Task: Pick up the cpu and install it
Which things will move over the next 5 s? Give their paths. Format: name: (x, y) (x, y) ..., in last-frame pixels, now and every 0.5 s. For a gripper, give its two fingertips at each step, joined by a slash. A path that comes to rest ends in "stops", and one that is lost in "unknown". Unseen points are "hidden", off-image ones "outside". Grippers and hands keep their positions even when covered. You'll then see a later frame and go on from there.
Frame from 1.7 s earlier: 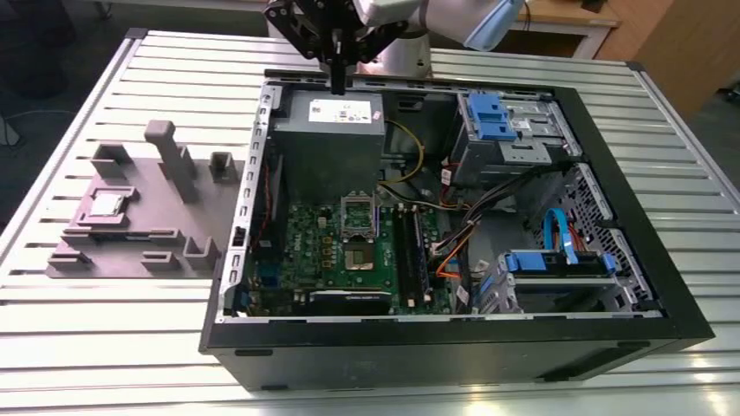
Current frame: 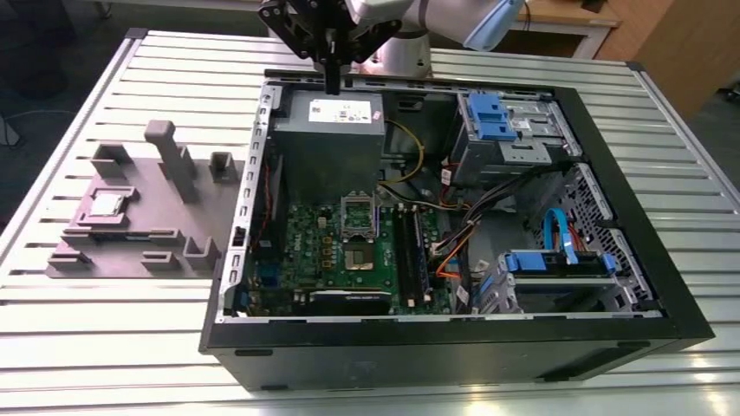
gripper: (335, 93)/(334, 93) (334, 93)/(332, 93) (332, 93)/(330, 93) (330, 93)/(329, 93) (328, 93)/(326, 93) (324, 93)/(322, 93) (310, 93)/(309, 93) (288, 92)/(287, 92) (266, 92)/(265, 92) (245, 92)/(243, 92) (223, 93)/(222, 93)

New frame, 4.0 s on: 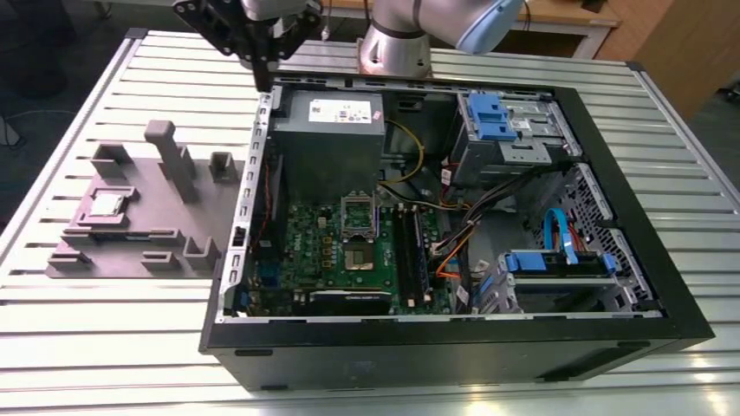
gripper: (266, 92)/(265, 92) (245, 92)/(243, 92) (223, 93)/(222, 93) (201, 95)/(200, 95) (180, 96)/(178, 96) (172, 97)/(170, 97) (171, 97)/(170, 97) (171, 97)/(170, 97) (164, 97)/(163, 96) (142, 96)/(140, 96) (119, 96)/(118, 96)

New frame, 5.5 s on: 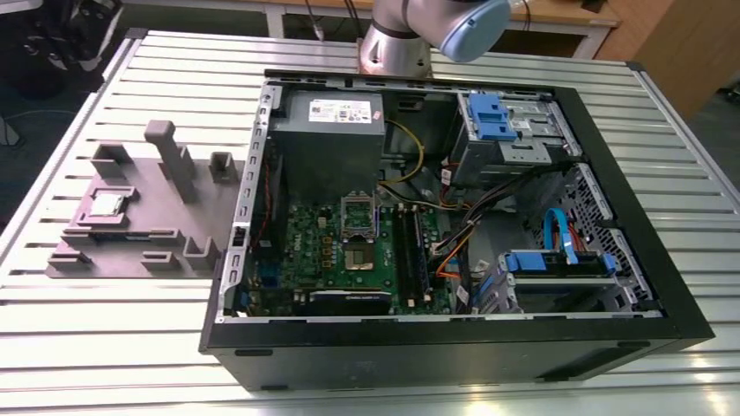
gripper: (97, 96)/(95, 96) (74, 96)/(72, 96) (50, 96)/(49, 96) (27, 96)/(26, 96) (15, 96)/(14, 96) (15, 96)/(13, 96) (18, 96)/(10, 96) (26, 96)/(0, 95) (34, 96)/outside (41, 99)/outside (46, 108)/outside

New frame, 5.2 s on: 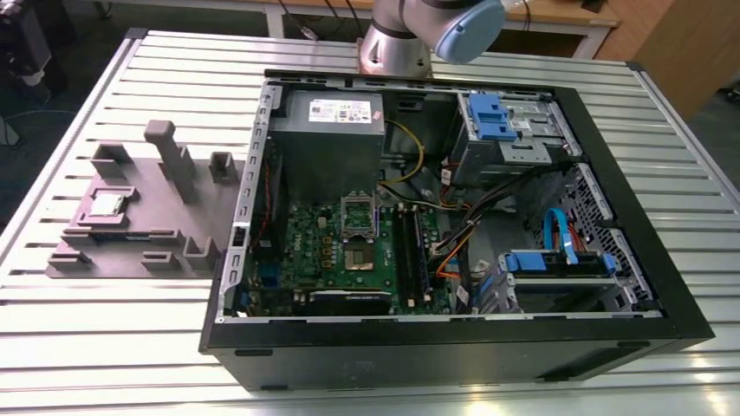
gripper: (47, 112)/outside (53, 121)/(2, 121) (65, 127)/(16, 127) (73, 132)/(25, 133) (78, 137)/(30, 140) (82, 143)/(35, 145) (86, 148)/(40, 150) (89, 153)/(45, 155) (93, 158)/(49, 159) (96, 163)/(53, 164) (100, 168)/(57, 169)

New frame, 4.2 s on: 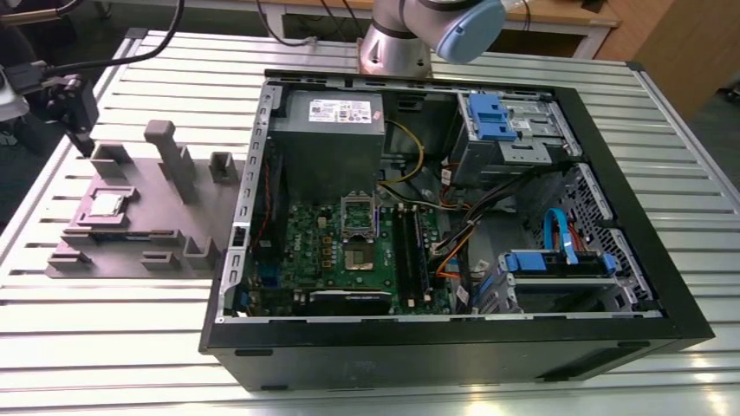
gripper: (94, 160)/(50, 161) (98, 165)/(55, 166) (101, 170)/(59, 171) (104, 175)/(63, 176) (107, 182)/(66, 183) (109, 189)/(69, 190) (116, 193)/(77, 194) (123, 197)/(84, 198) (126, 200)/(88, 201) stops

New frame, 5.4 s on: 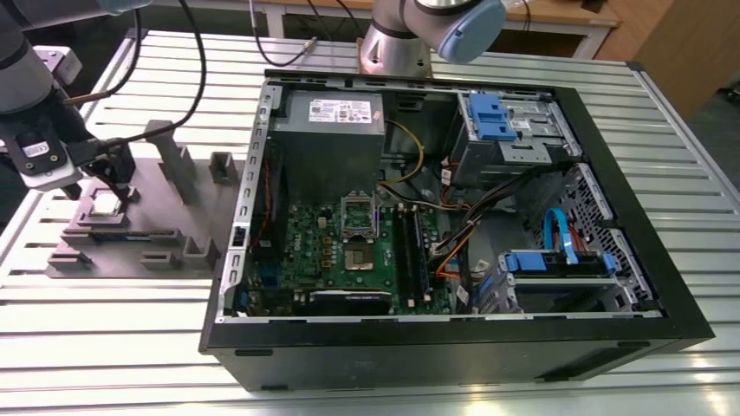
silver square CPU chip: (106, 205) (106, 205) (106, 205) (106, 205) (106, 205) (106, 205) (106, 205) (106, 205) (105, 203) (101, 198) (95, 190)
gripper: (129, 203)/(87, 203) (130, 206)/(88, 206) (133, 209)/(92, 209) (134, 211)/(92, 211) (134, 212)/(93, 212) (132, 212)/(96, 213) (129, 213)/(100, 213) (128, 213)/(101, 213) (127, 212)/(100, 212) (123, 207)/(95, 207) (116, 198)/(88, 198)

